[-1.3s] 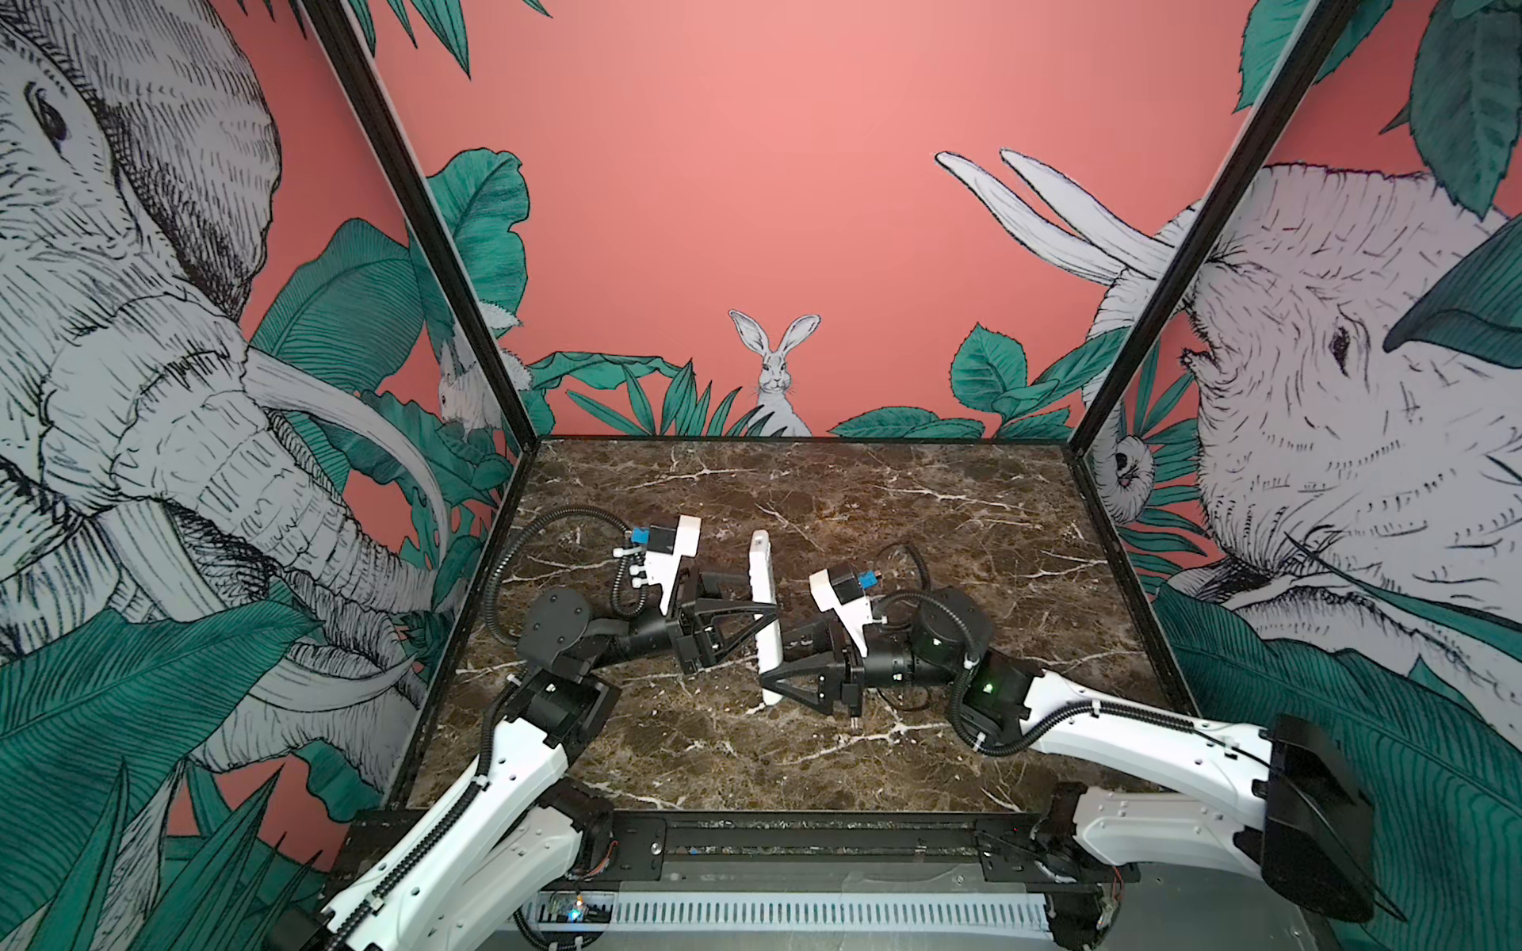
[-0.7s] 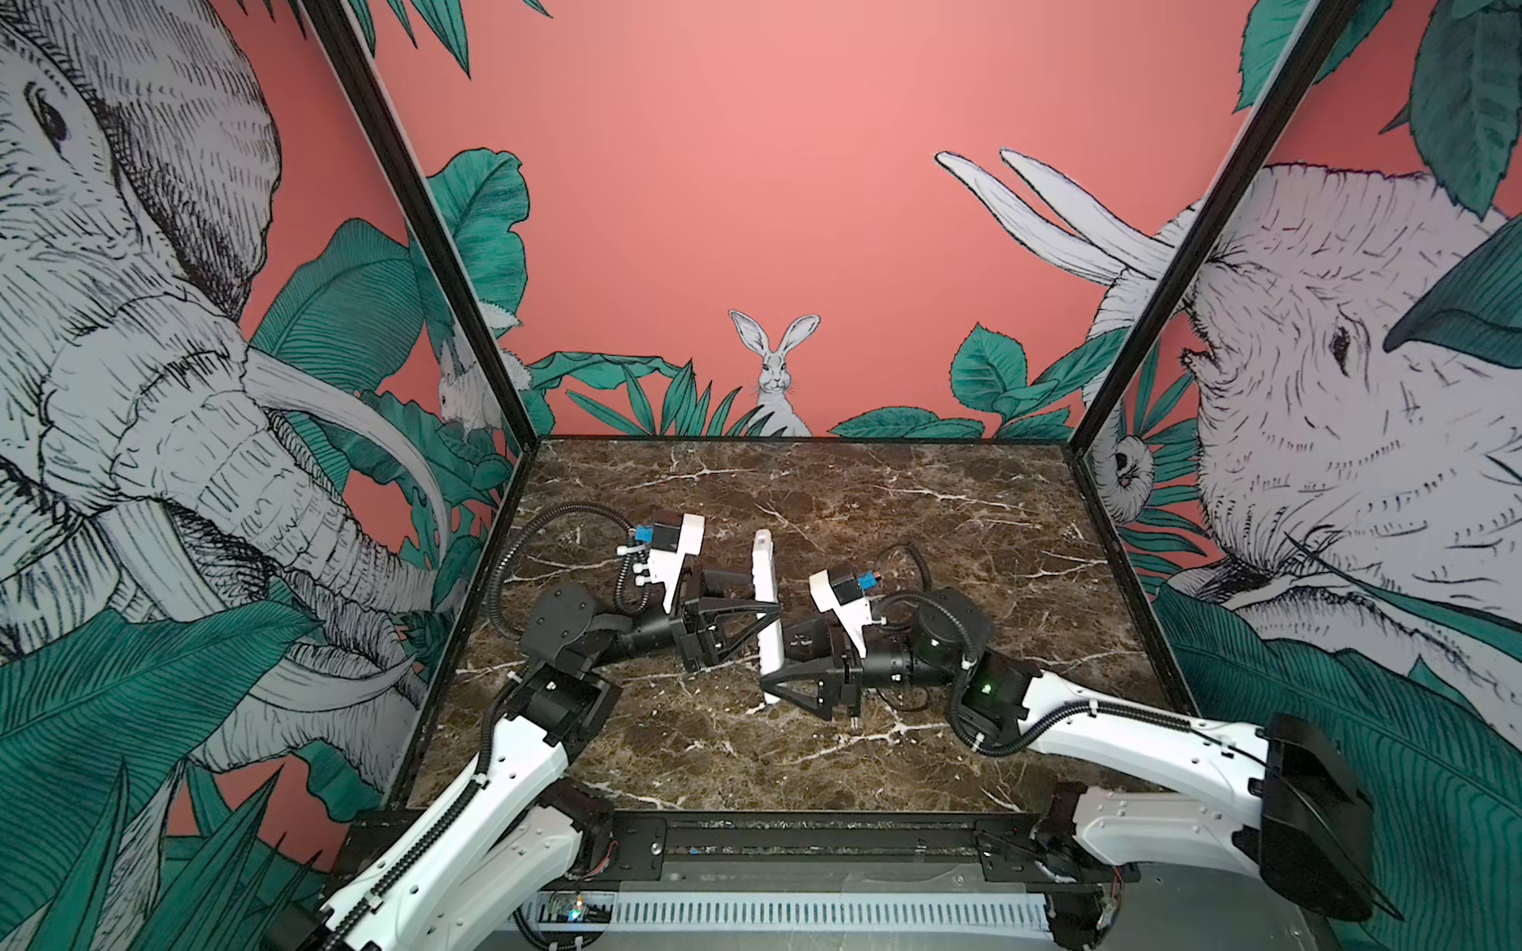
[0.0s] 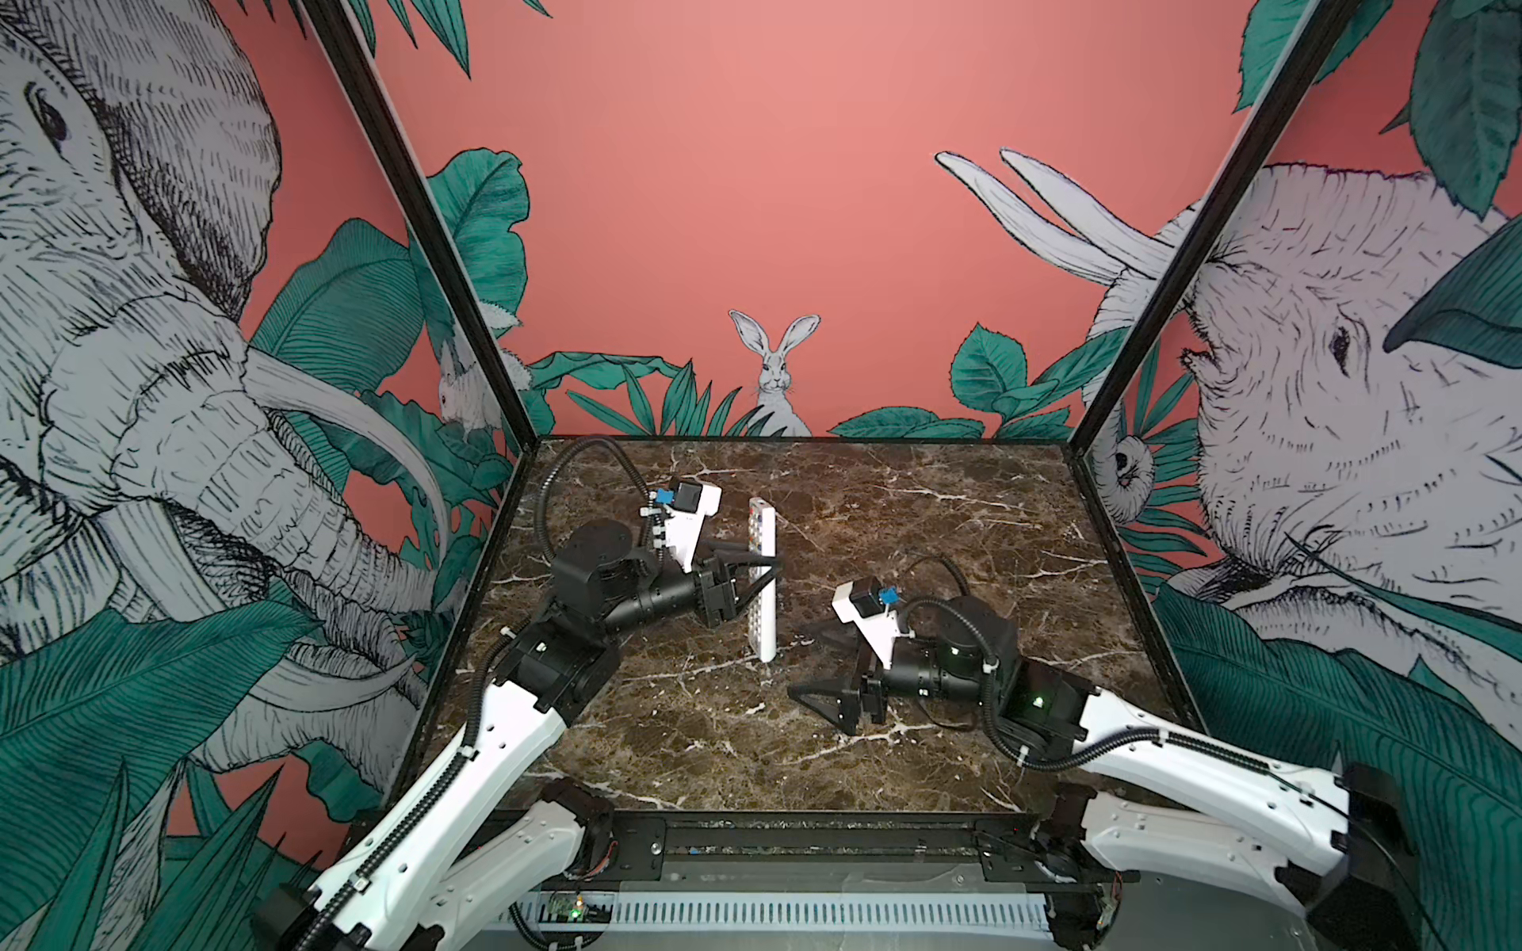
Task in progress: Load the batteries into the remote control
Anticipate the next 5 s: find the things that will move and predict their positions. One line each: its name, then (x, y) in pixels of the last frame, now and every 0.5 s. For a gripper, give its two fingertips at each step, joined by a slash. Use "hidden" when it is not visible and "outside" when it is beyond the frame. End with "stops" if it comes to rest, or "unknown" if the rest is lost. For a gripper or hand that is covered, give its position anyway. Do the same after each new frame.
white remote control: (761, 580) (740, 595) (725, 608) (718, 620) (711, 635) stops
robot's left gripper: (764, 552)/(781, 564) (741, 572)/(766, 574) (718, 588)/(745, 588) (710, 602)/(737, 602) (703, 614)/(730, 614) (700, 620)/(727, 619) (697, 624)/(724, 623) (696, 626)/(723, 624) (696, 627)/(723, 626) (689, 625)/(731, 623) (671, 588)/(729, 587)
robot's right gripper: (791, 690)/(809, 636) (822, 663)/(860, 618) (826, 663)/(868, 622) (831, 664)/(874, 625) (835, 662)/(879, 625) (837, 660)/(881, 623) (842, 653)/(885, 617) (849, 649)/(894, 614) (855, 647)/(900, 613) (866, 649)/(912, 614) (890, 640)/(942, 610)

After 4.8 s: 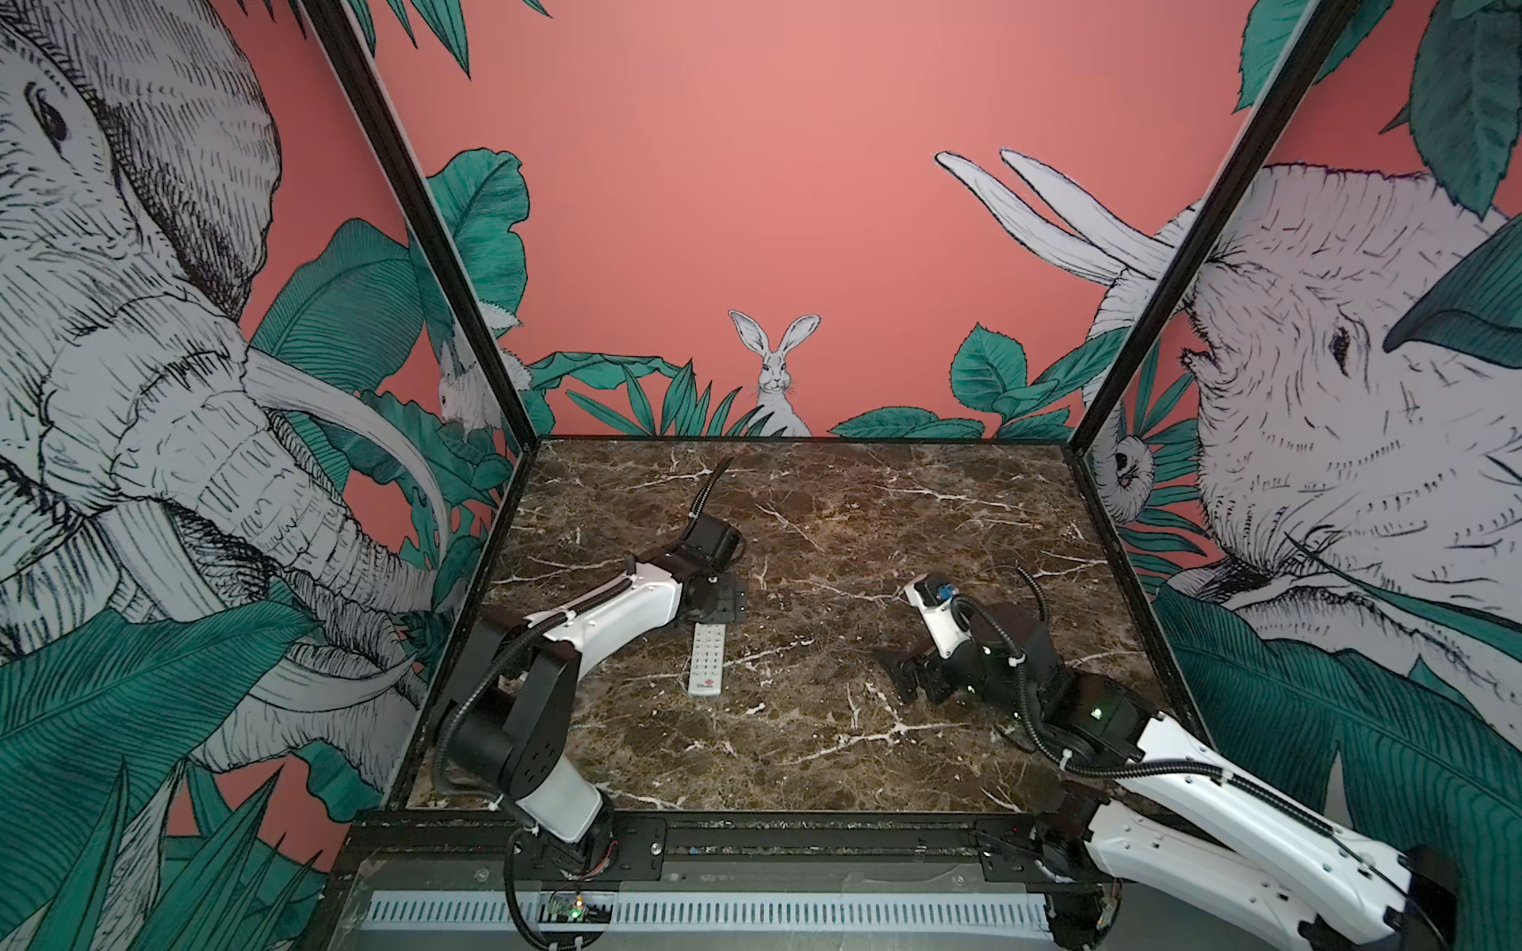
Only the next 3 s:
robot's left gripper: (682, 608)/(735, 606) (628, 586)/(690, 581) (576, 592)/(640, 586) (575, 577)/(636, 578) (586, 564)/(644, 567) (580, 562)/(638, 563) (575, 563)/(632, 561)
robot's right gripper: (876, 648)/(925, 614) (930, 620)/(989, 604) (1009, 607)/(1074, 618) (997, 603)/(1059, 609) (993, 580)/(1054, 586) (991, 567)/(1050, 574) (998, 567)/(1056, 577)

